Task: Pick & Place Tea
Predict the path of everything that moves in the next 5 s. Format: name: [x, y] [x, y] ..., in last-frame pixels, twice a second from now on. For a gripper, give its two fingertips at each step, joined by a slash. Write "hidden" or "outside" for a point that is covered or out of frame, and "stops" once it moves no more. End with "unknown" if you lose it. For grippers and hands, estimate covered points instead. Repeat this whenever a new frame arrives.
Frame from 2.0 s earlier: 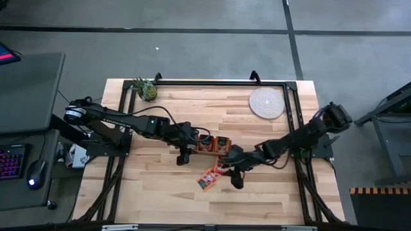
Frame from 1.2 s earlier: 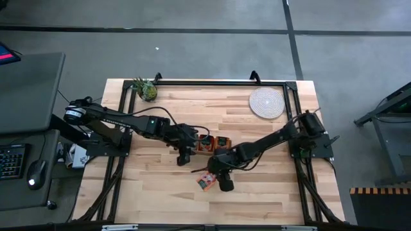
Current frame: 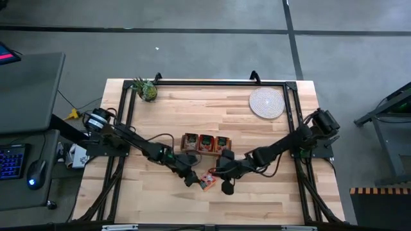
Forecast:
orange tea packet: [206, 182] [206, 182] [205, 182] [205, 182] [205, 182] [204, 181] [203, 180] [202, 177] [206, 162] [209, 146] [212, 143]
robot's left gripper: [197, 178]/[200, 181] [195, 178]/[197, 182] [194, 177]/[197, 181] [196, 180]/[198, 184] [196, 180]/[198, 184] [196, 180]/[198, 184] [197, 180]/[197, 180] [195, 178]/[195, 178] [185, 172]/[185, 172] [196, 155]/[196, 155] [197, 154]/[197, 154]
robot's right gripper: [212, 175]/[212, 175] [212, 183]/[212, 183] [213, 183]/[213, 183] [213, 182]/[213, 182] [212, 182]/[212, 182] [211, 181]/[211, 181] [211, 181]/[211, 181] [208, 178]/[208, 178] [212, 167]/[212, 167] [209, 155]/[209, 155] [210, 159]/[210, 151]

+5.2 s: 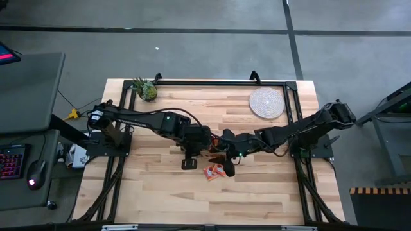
orange tea packet: [213, 142] [214, 142] [210, 142] [206, 140] [213, 128] [216, 125] [220, 125] [224, 122] [227, 118] stops
robot's left gripper: [199, 154]/[199, 154] [199, 153]/[199, 153] [197, 142]/[197, 142] [187, 114]/[187, 114] [198, 115]/[198, 115] [204, 124]/[204, 124] [205, 121]/[205, 126] [213, 109]/[212, 122] [226, 110]/[226, 123] [232, 105]/[232, 116] [231, 112]/[231, 112]
robot's right gripper: [209, 160]/[209, 152] [209, 156]/[210, 153] [208, 147]/[209, 147] [211, 140]/[211, 140] [222, 128]/[222, 128] [226, 127]/[226, 127] [227, 130]/[227, 130] [237, 125]/[237, 125] [240, 118]/[240, 118] stops

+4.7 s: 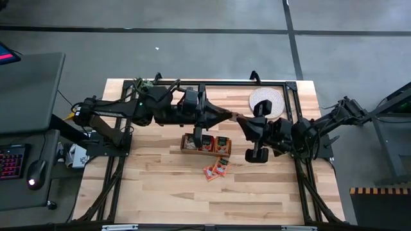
orange tea packet: [230, 116] [227, 116] [223, 118] [219, 121] [215, 123] [216, 123] [217, 122] [217, 121] [218, 119] [221, 117] [226, 124]
robot's left gripper: [232, 110]/[232, 112] [228, 111]/[228, 111] [215, 117]/[215, 117] [211, 118]/[211, 118] [210, 121]/[210, 121] [213, 122]/[213, 122] [213, 120]/[213, 120] [213, 120]/[213, 120] [212, 116]/[213, 124] [189, 100]/[193, 111] [164, 99]/[169, 108]
robot's right gripper: [239, 119]/[239, 119] [239, 121]/[239, 120] [245, 121]/[246, 113] [231, 119]/[232, 110] [214, 126]/[214, 118] [214, 126]/[214, 118] [215, 127]/[216, 120] [215, 118]/[215, 117] [215, 115]/[215, 115] [224, 115]/[224, 115] [228, 122]/[228, 122]

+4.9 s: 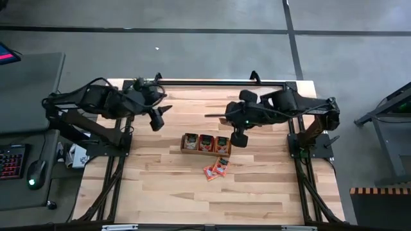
orange tea packet: [226, 121] [226, 137] [223, 141] [222, 143] stops
robot's left gripper: [167, 95]/[172, 105] [171, 114]/[174, 123] [175, 120]/[178, 128] [176, 119]/[178, 127] [176, 119]/[178, 127] [176, 119]/[178, 127] [177, 122]/[179, 130] [190, 141]/[191, 149] [202, 159]/[202, 166] [209, 165]/[209, 174] [219, 170]/[219, 178]
robot's right gripper: [228, 120]/[228, 120] [227, 134]/[227, 134] [225, 139]/[225, 139] [223, 142]/[223, 142] [222, 144]/[222, 144] [222, 145]/[222, 144] [219, 145]/[221, 139] [227, 141]/[229, 135] [233, 153]/[236, 148] [233, 162]/[235, 158] [234, 163]/[236, 158]

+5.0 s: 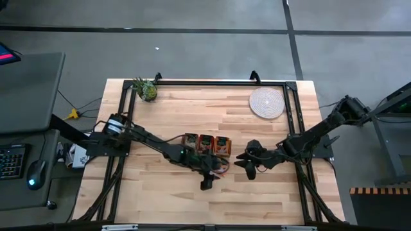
robot's right gripper: [234, 163]/[236, 158] [235, 164]/[236, 159] [235, 164]/[238, 159] [230, 170]/[233, 167] [224, 163]/[227, 163] [226, 164]/[230, 164] [231, 164]/[236, 165] [228, 155]/[233, 156] [220, 158]/[225, 158] [225, 168]/[230, 168] [226, 164]/[229, 164]

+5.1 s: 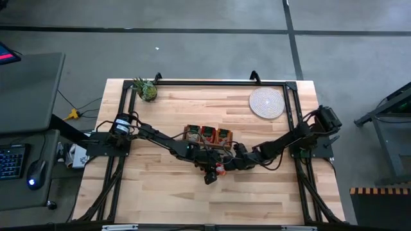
orange tea packet: [220, 166] [220, 166] [222, 160] [222, 153] [223, 141] [223, 136] stops
robot's left gripper: [214, 168]/[216, 176] [214, 170]/[216, 177] [212, 171]/[214, 178] [211, 169]/[213, 176] [213, 164]/[215, 172] [209, 159]/[211, 167] [209, 159]/[211, 166] [209, 159]/[211, 166] [209, 159]/[211, 166] [208, 158]/[210, 166] [204, 159]/[206, 167]
robot's right gripper: [226, 164]/[229, 163] [227, 162]/[227, 162] [228, 159]/[228, 159] [227, 154]/[227, 154] [228, 139]/[228, 139] [226, 133]/[226, 133] [225, 134]/[225, 134] [226, 136]/[226, 136] [226, 137]/[226, 136] [225, 135]/[227, 132] [229, 130]/[231, 126]

